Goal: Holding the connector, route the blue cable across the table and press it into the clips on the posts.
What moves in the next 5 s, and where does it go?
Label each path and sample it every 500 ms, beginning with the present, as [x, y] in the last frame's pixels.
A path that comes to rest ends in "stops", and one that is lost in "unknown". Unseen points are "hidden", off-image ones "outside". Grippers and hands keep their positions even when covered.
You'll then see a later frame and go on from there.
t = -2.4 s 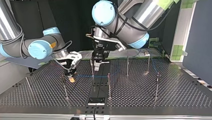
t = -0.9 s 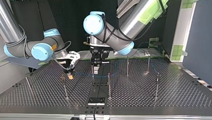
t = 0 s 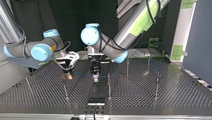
robot's left gripper: [97, 79] [96, 80] [95, 79] [97, 72] [98, 64] [100, 56] [96, 58] [98, 59] [100, 64] [102, 71] [103, 72]
robot's right gripper: [72, 74] [72, 74] [72, 74] [73, 69] [75, 62] [74, 60] [75, 58] [74, 60] [73, 61] [70, 65] [69, 67]

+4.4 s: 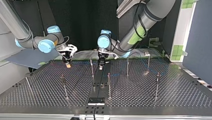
robot's left gripper: [101, 69] [103, 72] [102, 69] [98, 64] [91, 57] [79, 52] [80, 54] [79, 59] [81, 64] stops
robot's right gripper: [70, 64] [69, 67] [68, 67] [66, 66] [63, 66] [60, 66] stops

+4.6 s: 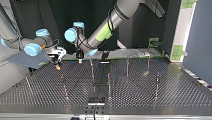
blue cable: [120, 65] [119, 65] [119, 65] [117, 66] [112, 66] [109, 67] [109, 67] [109, 68] [108, 69] stops
robot's left gripper: [81, 62] [81, 63] [80, 62] [77, 63] [72, 66] [70, 67] [71, 72] [75, 81] [79, 84] [77, 83] [76, 80]
robot's right gripper: [60, 66] [60, 66] [61, 66] [56, 70] [49, 73] [43, 75] [44, 75] [44, 79] [44, 80] [40, 80] [40, 80]

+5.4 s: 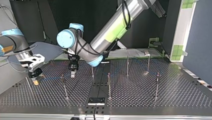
robot's left gripper: [73, 75] [69, 69] [78, 66] [79, 66] [86, 60] [90, 55] [94, 51] [98, 46] [101, 41] [105, 37] [109, 32]

